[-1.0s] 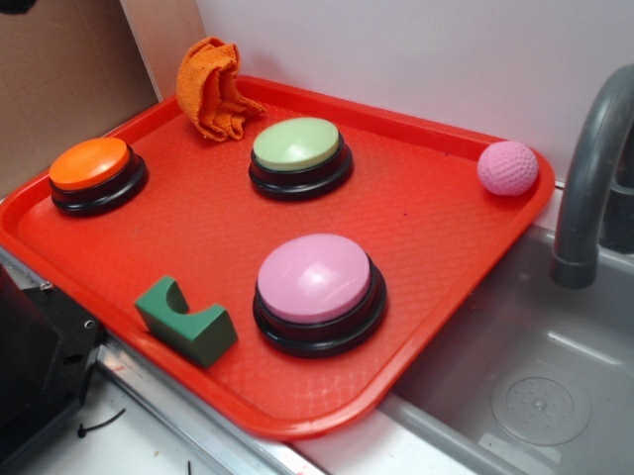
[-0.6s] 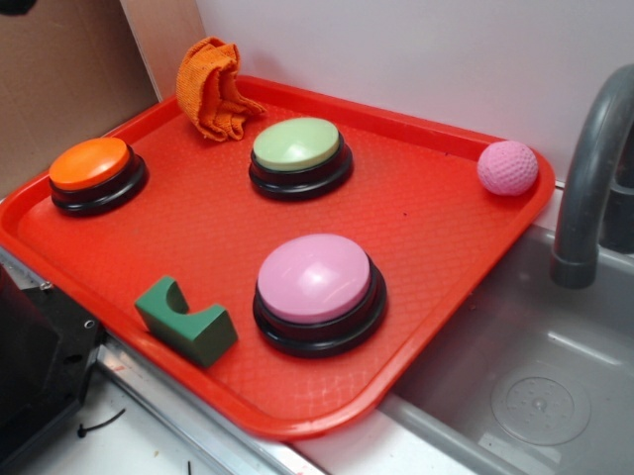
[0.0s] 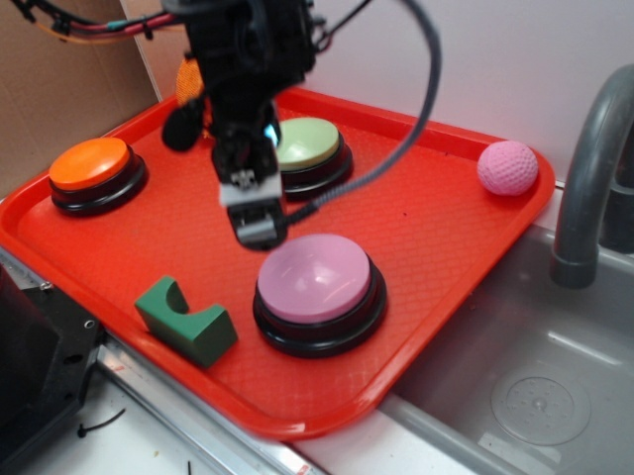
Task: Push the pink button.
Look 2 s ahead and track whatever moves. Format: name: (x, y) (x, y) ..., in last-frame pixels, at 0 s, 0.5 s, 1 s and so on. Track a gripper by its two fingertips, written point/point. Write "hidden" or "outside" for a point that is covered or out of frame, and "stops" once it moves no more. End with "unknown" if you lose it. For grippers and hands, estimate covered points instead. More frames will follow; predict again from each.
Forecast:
robot's right gripper: (253, 135)/(265, 201) (292, 240)/(286, 310) (315, 239)/(309, 306) (274, 187)/(271, 251) (245, 147)/(247, 207)

